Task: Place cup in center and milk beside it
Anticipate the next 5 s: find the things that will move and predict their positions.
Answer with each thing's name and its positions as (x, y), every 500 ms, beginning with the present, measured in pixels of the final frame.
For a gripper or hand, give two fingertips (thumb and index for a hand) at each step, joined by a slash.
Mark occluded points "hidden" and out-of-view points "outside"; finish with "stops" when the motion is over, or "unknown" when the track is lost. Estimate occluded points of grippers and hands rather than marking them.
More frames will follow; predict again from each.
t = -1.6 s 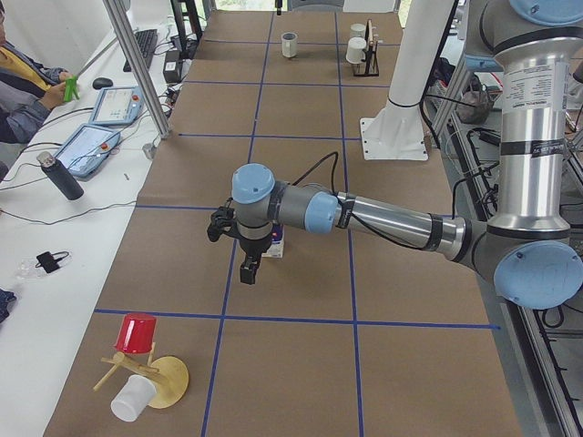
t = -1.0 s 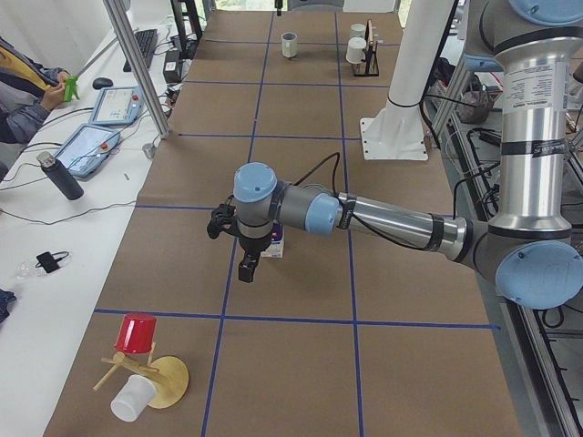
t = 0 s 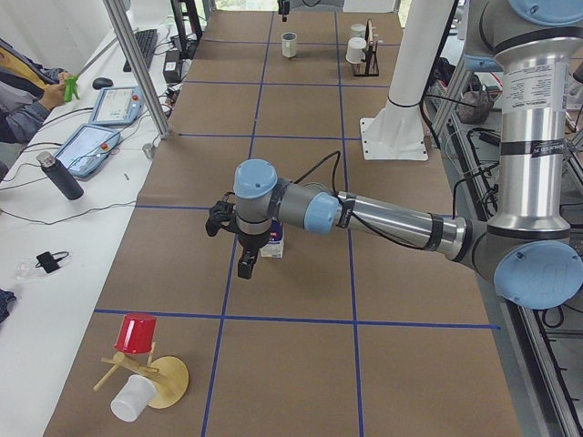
white mug: (289, 45) (289, 45) (289, 45) (289, 45) (289, 45) (289, 45) (289, 45) (284, 50) (277, 69) (269, 88) (261, 108)
robot's right gripper: (283, 23)/(280, 16) (285, 28)/(282, 21) (286, 32)/(287, 25) (289, 37)/(294, 30) (290, 38)/(297, 31) (290, 42)/(297, 34) (292, 43)/(295, 39) (287, 42)/(288, 42) (276, 56)/(276, 56) (268, 81)/(268, 81) (257, 102)/(257, 101)

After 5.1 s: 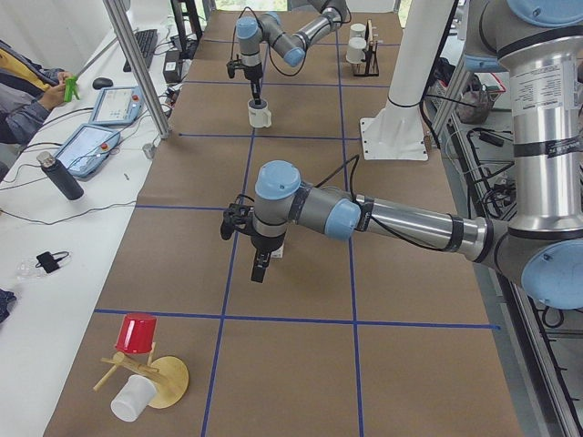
white mug: (259, 114) (259, 118) (260, 122) stops
robot's left gripper: (257, 280)/(266, 251) (259, 281)/(267, 253) (259, 281)/(267, 253) (260, 281)/(268, 253) (255, 255)/(260, 226) (258, 221)/(257, 195) (259, 221)/(258, 197) (262, 224)/(262, 200) (262, 227)/(263, 203) (263, 231)/(264, 208) (266, 232)/(267, 210)
robot's right gripper: (257, 105)/(257, 104) (259, 112)/(259, 111) (260, 115)/(260, 114) (258, 117)/(259, 111) (250, 85)/(254, 78) (254, 62)/(258, 56) (256, 59)/(259, 52) (258, 57)/(261, 50) (261, 53)/(264, 46) (263, 50)/(266, 42) (269, 35)/(272, 28)

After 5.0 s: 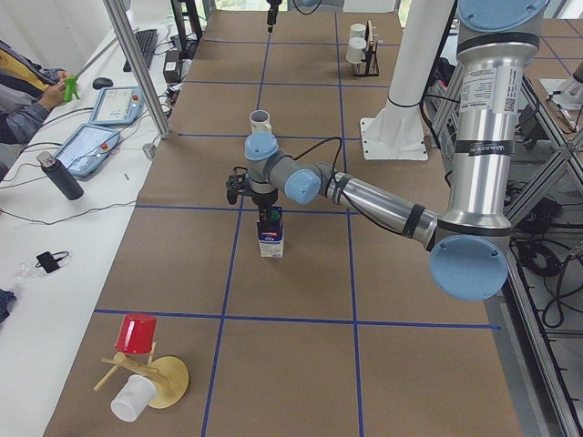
blue and white milk carton: (271, 232) (261, 212) (251, 193) (243, 173) (244, 156) (245, 140) (245, 129) stops
robot's left gripper: (266, 232)/(267, 210) (266, 233)/(267, 214) (257, 214)/(259, 199) (236, 164)/(238, 152) (232, 124)/(234, 114) (241, 122)/(243, 112) (242, 123)/(243, 114) (239, 124)/(242, 110) (233, 129)/(236, 113) (231, 169)/(238, 150) (237, 235)/(247, 211)
robot's right gripper: (269, 35)/(272, 28) (279, 16)/(282, 8) (281, 10)/(284, 3) (283, 8)/outside stops

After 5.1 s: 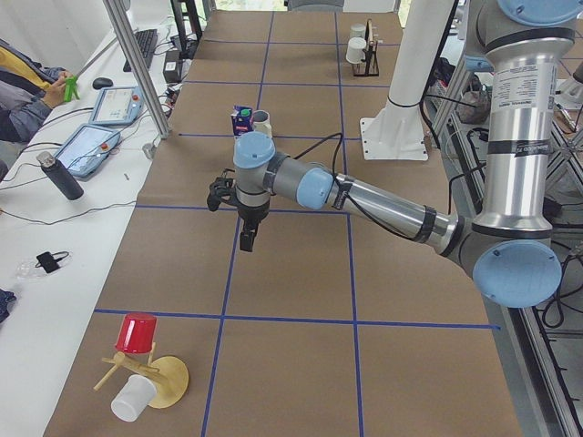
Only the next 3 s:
hand on the left: (64, 77)/(70, 83) (45, 63)/(48, 65) (27, 49)/(26, 47) (11, 38)/(6, 32) (10, 42)/(5, 36) (15, 49)/(9, 43) (53, 71)/(46, 63)
robot's left gripper: (246, 247)/(254, 221) (258, 264)/(265, 236) (261, 257)/(265, 229) (268, 249)/(275, 223) (270, 243)/(277, 217) stops
robot's right gripper: (285, 8)/outside (285, 9)/(287, 1) (287, 12)/(289, 5) (288, 14)/(288, 7) (291, 19)/(288, 12) stops

